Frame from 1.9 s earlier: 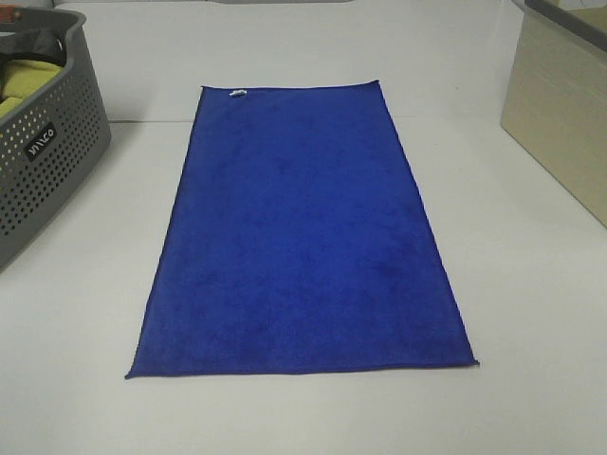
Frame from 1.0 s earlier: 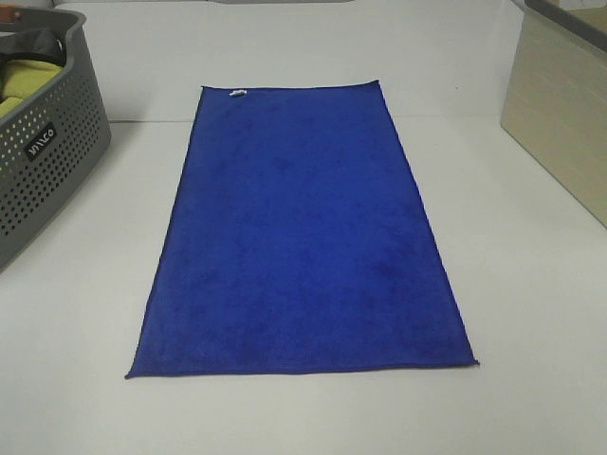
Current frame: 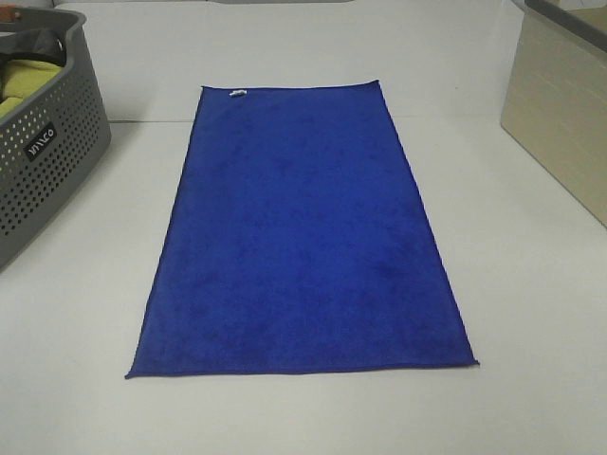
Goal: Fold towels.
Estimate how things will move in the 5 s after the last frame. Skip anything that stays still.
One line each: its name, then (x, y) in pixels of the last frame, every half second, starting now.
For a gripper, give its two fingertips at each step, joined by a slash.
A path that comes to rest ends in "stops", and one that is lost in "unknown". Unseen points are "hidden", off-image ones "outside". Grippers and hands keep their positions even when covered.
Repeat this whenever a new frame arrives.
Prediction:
left gripper: outside outside outside outside outside outside outside outside (125, 268)/(84, 299) (176, 282)/(138, 311) (223, 282)/(184, 305)
right gripper: outside outside outside outside outside outside outside (537, 281)/(587, 305) (483, 281)/(538, 301) (460, 294)/(510, 308) (413, 295)/(457, 314)

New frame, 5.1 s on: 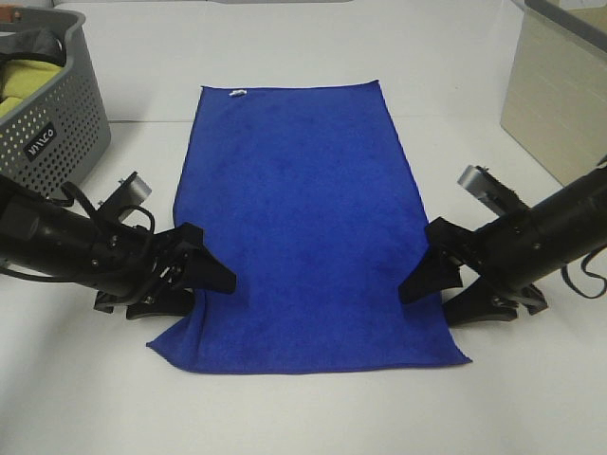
blue towel: (303, 236) (303, 238) (303, 263) (299, 294) (297, 235) (295, 199) (293, 174) (295, 179) stops
left gripper: (235, 282)/(196, 303) (211, 300)/(209, 306) (184, 319)/(181, 327) (150, 364)/(146, 373) (173, 250)/(170, 257) (194, 160)/(190, 165) (211, 98)/(203, 105) (219, 109)/(193, 125) (213, 123)/(174, 141) (202, 169)/(159, 190) (213, 191)/(167, 209)
right gripper: (400, 295)/(443, 316) (418, 314)/(421, 320) (446, 353)/(449, 359) (468, 383)/(472, 391) (436, 252)/(439, 258) (407, 175)/(410, 179) (383, 120)/(391, 124) (373, 124)/(400, 132) (377, 126)/(421, 141) (396, 155)/(441, 174) (397, 182)/(442, 202)

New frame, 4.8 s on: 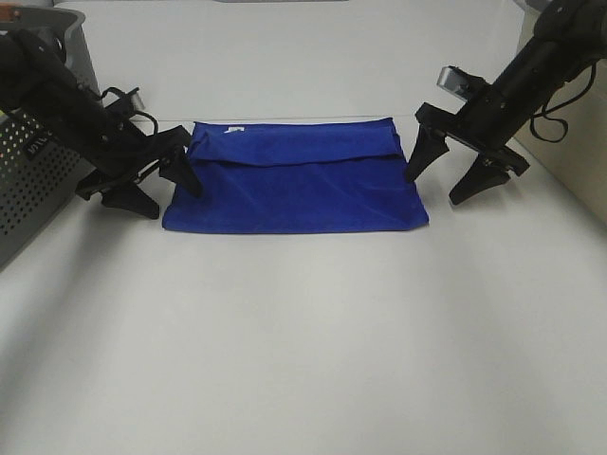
blue towel: (295, 179) (296, 181) (299, 189) (298, 212) (293, 236) (293, 210) (285, 191) (288, 192) (297, 191) (295, 190) (285, 187)
left gripper: (200, 192)/(157, 214) (224, 194)/(180, 206) (213, 215)/(194, 221) (193, 252)/(190, 254) (176, 266)/(173, 268) (183, 210)/(180, 213) (180, 181)/(177, 183) (194, 173)/(170, 183) (201, 162)/(151, 182) (210, 177)/(171, 194) (203, 177)/(199, 180)
right gripper: (407, 178)/(452, 200) (390, 188)/(429, 205) (398, 200)/(415, 209) (409, 229)/(412, 231) (419, 251)/(421, 254) (409, 208)/(412, 211) (390, 171)/(393, 173) (380, 171)/(416, 181) (396, 155)/(443, 171) stops

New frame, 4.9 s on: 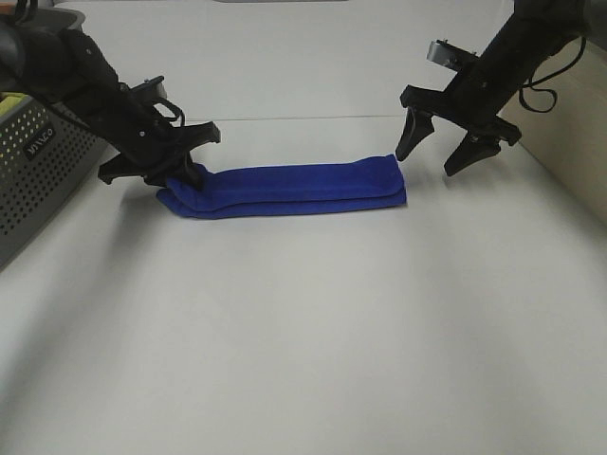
blue towel: (287, 189) (269, 173) (270, 168) (297, 179) (309, 185) (309, 185) (320, 187) (328, 188) stops
left gripper: (202, 184)/(198, 187) (211, 132)/(207, 135) (250, 112)/(245, 115) (318, 112)/(296, 130) (304, 55)/(266, 88) (252, 15)/(214, 48) (243, 20)/(204, 53) (239, 27)/(199, 57) (207, 9)/(161, 30) outside outside
right gripper: (398, 157)/(447, 173) (397, 161)/(446, 177) (395, 162)/(444, 180) (385, 154)/(432, 175) (330, 118)/(372, 150) (271, 113)/(307, 152) (287, 142)/(320, 179) (311, 142)/(345, 177) (345, 56)/(392, 89) (383, 3)/(444, 25) (516, 151)/(546, 175)

